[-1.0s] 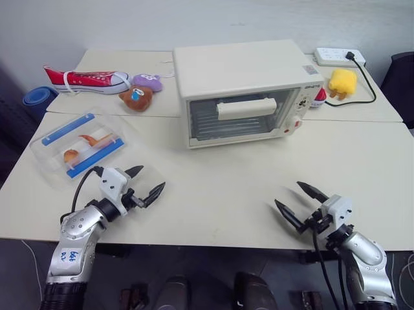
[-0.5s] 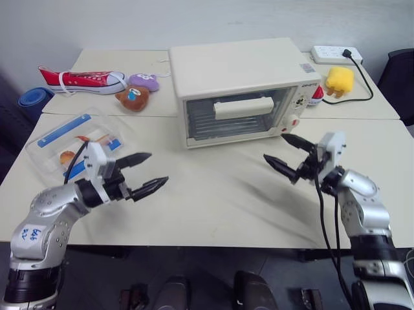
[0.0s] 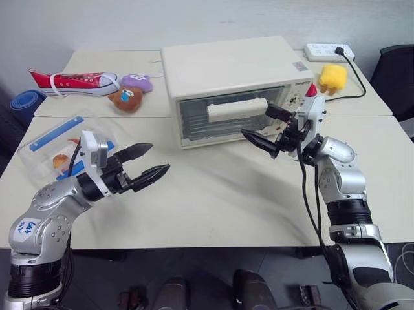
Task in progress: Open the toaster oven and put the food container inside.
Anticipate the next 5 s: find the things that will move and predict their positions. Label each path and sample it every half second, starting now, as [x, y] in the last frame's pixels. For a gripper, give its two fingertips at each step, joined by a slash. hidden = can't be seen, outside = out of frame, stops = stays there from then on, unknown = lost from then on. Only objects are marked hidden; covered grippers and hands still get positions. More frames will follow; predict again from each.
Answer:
glass toaster oven door with white handle: [230, 116] [237, 129] [237, 129] [239, 143] [241, 162] [241, 165] stops
clear food container with blue clips: [68, 149] [67, 149] [67, 149] [72, 147] [79, 145] [79, 145] [78, 145] [73, 147] [104, 151] [134, 155] [182, 156]
orange toy shrimp: [83, 144] [83, 145] [83, 145] [88, 143] [94, 140] [95, 140] [94, 140] [89, 141] [109, 148] [129, 155] [166, 158]
small round toy bun: [60, 161] [59, 161] [59, 161] [64, 159] [70, 156] [70, 156] [69, 156] [64, 159] [89, 159] [113, 159] [155, 157]
left gripper: [153, 145]/[170, 165] [160, 137]/[168, 147] [185, 120]/[186, 123] [196, 141]/[196, 143] [205, 166]/[206, 168] outside outside outside outside outside [143, 147]/[144, 150]
right gripper: [260, 105]/[241, 130] [263, 130]/[244, 158] [262, 129]/[242, 156] [286, 146]/[265, 173] [316, 166]/[294, 193] [298, 164]/[279, 192] [273, 156]/[259, 187] [254, 150]/[242, 183] [265, 154]/[252, 185] [276, 157]/[261, 187] [292, 164]/[276, 192]

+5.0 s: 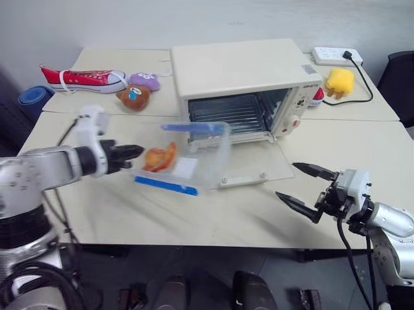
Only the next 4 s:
glass toaster oven door with white handle: [240, 165] [240, 165] [241, 165] [241, 165] [242, 165] [240, 165] [237, 165] [237, 165] [235, 156]
clear food container with blue clips: [182, 156] [234, 150] [229, 161] [227, 158] [230, 149] [234, 125] [229, 116] stops
orange toy shrimp: [166, 158] [213, 151] [211, 157] [211, 155] [213, 149] [217, 128] [210, 115] stops
small round toy bun: [155, 157] [200, 153] [198, 156] [197, 155] [199, 151] [205, 133] [201, 121] stops
left gripper: [143, 147]/[144, 150] [191, 143]/[191, 146] [192, 145]/[192, 148] [186, 156]/[186, 159] [199, 176]/[200, 178] [206, 150]/[207, 152] [204, 143]/[204, 145] [152, 170]/[158, 190] [162, 161]/[169, 191]
right gripper: [292, 164]/[276, 192] [299, 170]/[278, 197] [298, 178]/[280, 204] [282, 191]/[273, 207] [254, 183]/[253, 185] [254, 150]/[253, 152] [253, 137]/[252, 139] [300, 165]/[300, 167] [281, 154]/[281, 157]

